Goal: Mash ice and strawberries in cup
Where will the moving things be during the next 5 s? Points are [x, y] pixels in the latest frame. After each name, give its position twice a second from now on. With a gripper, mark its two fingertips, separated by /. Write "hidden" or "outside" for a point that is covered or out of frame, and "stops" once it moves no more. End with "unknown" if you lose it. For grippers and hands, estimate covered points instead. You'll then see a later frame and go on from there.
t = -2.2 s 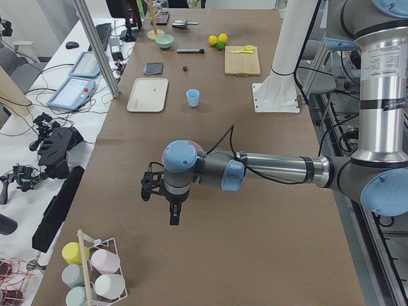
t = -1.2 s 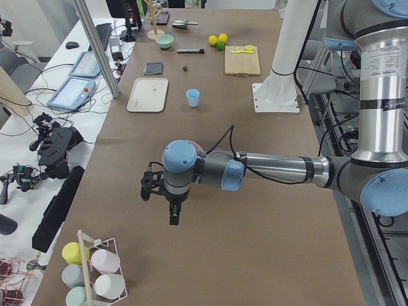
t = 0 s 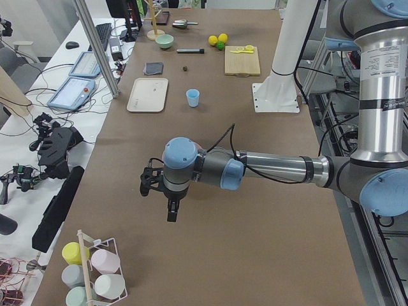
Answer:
robot's left gripper: [172, 218]/[175, 195] [165, 210]/[171, 188] [161, 199]/[167, 178] [160, 174]/[166, 155] [166, 155]/[171, 139] [172, 152]/[176, 138] [175, 157]/[179, 144] [176, 160]/[180, 147] [178, 161]/[181, 150] [178, 163]/[181, 152] [179, 165]/[182, 154]

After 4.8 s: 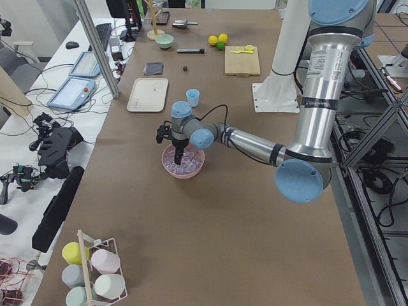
clear ice cube: [181, 163] [181, 163] [181, 163] [181, 162] [181, 161] [181, 159] [177, 146] [173, 133] [178, 120] [186, 106] [195, 92]
robot's left gripper: [179, 164]/[181, 154] [182, 164]/[184, 153] [183, 163]/[186, 152] [183, 164]/[186, 154] [184, 164]/[186, 157] [184, 160]/[185, 157] [180, 154]/[181, 150] [174, 138]/[175, 134] [178, 105]/[179, 101] [192, 92]/[192, 88] [194, 90]/[194, 87]

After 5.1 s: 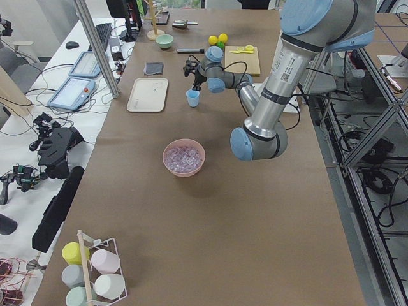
robot's left gripper: [193, 90]/[194, 87] [192, 93]/[193, 89] [192, 93]/[193, 90] [191, 96]/[192, 86] [181, 100]/[183, 88] [180, 114]/[184, 103] [181, 134]/[185, 122] [182, 147]/[185, 134] [180, 155]/[183, 143] [179, 160]/[182, 150] [182, 161]/[185, 152]

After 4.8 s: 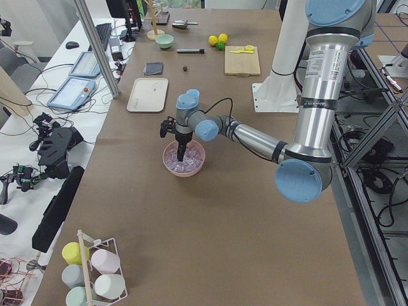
clear ice cube: [182, 163] [182, 163] [182, 163] [182, 162] [182, 162] [179, 157] [170, 147] [163, 135] [177, 113] [191, 92] hidden
robot's left gripper: [181, 161]/[183, 152] [184, 161]/[186, 152] [184, 164]/[187, 155] [184, 164]/[186, 156] [184, 163]/[186, 157] [183, 162]/[185, 158] [173, 159]/[175, 154] [164, 136]/[166, 131] [173, 101]/[174, 96] [189, 92]/[190, 88] [192, 91]/[193, 87]

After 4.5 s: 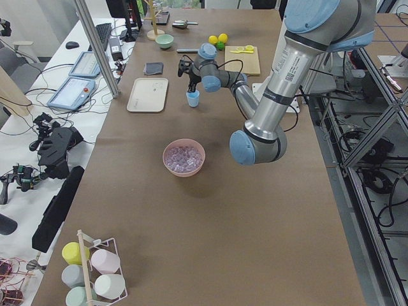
robot's left gripper: [189, 93]/[190, 88] [192, 91]/[193, 87] [190, 94]/[191, 89] [188, 96]/[190, 85] [177, 100]/[180, 88] [175, 129]/[177, 117] [181, 154]/[179, 141] [185, 161]/[181, 148] [188, 162]/[184, 151] [188, 163]/[186, 154] [188, 164]/[186, 156]

